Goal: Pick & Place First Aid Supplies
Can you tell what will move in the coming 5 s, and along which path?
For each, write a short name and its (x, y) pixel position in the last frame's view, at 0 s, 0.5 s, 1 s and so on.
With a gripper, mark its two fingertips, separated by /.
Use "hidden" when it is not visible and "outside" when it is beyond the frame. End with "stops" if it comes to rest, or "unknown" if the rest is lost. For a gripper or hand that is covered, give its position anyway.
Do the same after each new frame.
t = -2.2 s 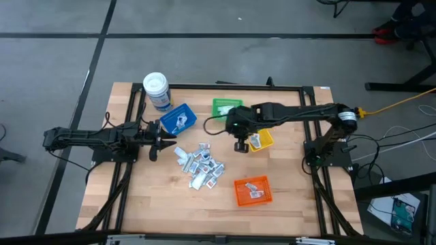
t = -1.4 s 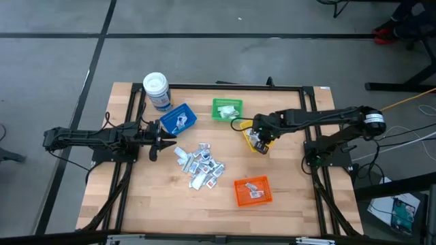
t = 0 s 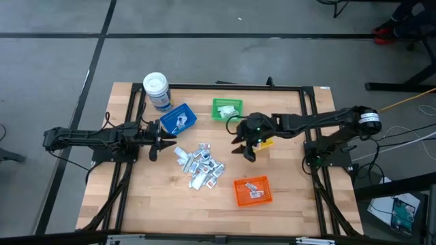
small white sachet: (217, 165) (217, 165) (217, 165) (218, 166) (218, 167) (219, 167) (222, 163) (225, 162) (212, 159) (209, 151) (214, 143)
robot's right gripper: (232, 149)/(232, 141) (225, 165)/(224, 157) (221, 170)/(218, 161) (221, 169)/(219, 162) (220, 166)/(219, 163) (220, 163)/(220, 163) (223, 158)/(223, 158) (225, 157)/(225, 156) (212, 155)/(212, 155) (210, 147)/(210, 147) (212, 143)/(212, 143)

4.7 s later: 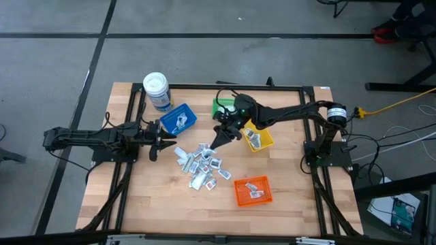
small white sachet: (210, 150) (216, 139) (236, 126) (250, 127) (250, 133) hidden hidden (250, 133) (250, 133) (250, 133) hidden
small white sachet: (215, 163) (215, 163) (215, 163) (215, 163) (215, 163) (215, 163) (215, 163) (215, 163) (216, 163) (216, 162) (221, 151)
robot's right gripper: (210, 144)/(210, 144) (216, 136)/(216, 136) (241, 117)/(241, 117) (254, 121)/(254, 121) (255, 128)/(256, 126) (242, 143)/(240, 134) (224, 155)/(221, 147) (219, 165)/(215, 157) (218, 163)/(216, 158) (219, 160)/(219, 159) (223, 150)/(223, 149)

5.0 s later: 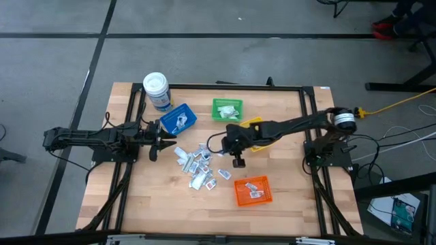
small white sachet: (221, 151) (236, 140) (247, 136) (255, 137) (255, 138) hidden hidden hidden hidden (255, 138) hidden
robot's right gripper: (223, 150)/(223, 149) (238, 139)/(238, 138) (247, 133)/(248, 133) (258, 132)/(259, 131) (253, 135)/(255, 127) (247, 148)/(247, 138) (235, 157)/(234, 146) (220, 166)/(217, 156) (219, 173)/(217, 165) (220, 169)/(220, 162) (221, 172)/(221, 165)

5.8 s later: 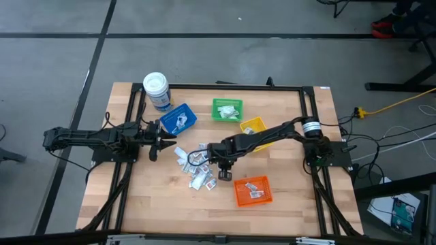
white printed sachet: hidden hidden (232, 171) (251, 195) (256, 195) (254, 194) (252, 194) stops
robot's right gripper: (220, 166)/(220, 166) (217, 161)/(217, 161) (228, 164)/(228, 164) (245, 191)/(245, 191) (260, 201)/(260, 201) (259, 201)/(259, 200) (253, 198)/(249, 192) (258, 185)/(254, 173) (260, 150)/(260, 140) (263, 133)/(265, 123) (269, 123)/(272, 114)

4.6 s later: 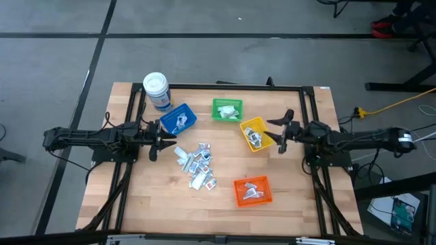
robot's left gripper: (177, 138)/(176, 143) (177, 138)/(176, 143) (177, 138)/(176, 143) (177, 138)/(176, 143) (177, 138)/(176, 143) (177, 138)/(176, 142) (177, 140)/(176, 144) (177, 145)/(175, 151) (180, 160)/(177, 165) (191, 156)/(189, 161) (194, 157)/(191, 162)
robot's right gripper: (264, 131)/(267, 120) (269, 123)/(273, 113) (274, 124)/(279, 115) stops

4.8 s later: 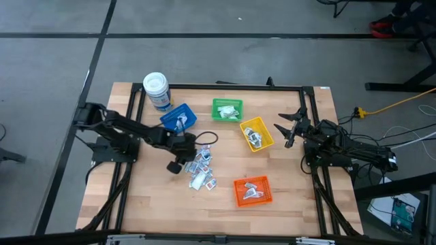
long wrapped bandage: (188, 163) (188, 163) (192, 161) (195, 160) (205, 151) (220, 132) (226, 119) (228, 114) (229, 110) stops
robot's left gripper: (194, 156)/(191, 161) (193, 158)/(191, 161) (192, 159)/(192, 159) (192, 156)/(192, 156) (204, 147)/(204, 147) (217, 125)/(217, 125) (226, 106)/(226, 106) (221, 107)/(221, 107) (219, 105)/(219, 105) (220, 105)/(220, 106) (222, 105)/(225, 111)

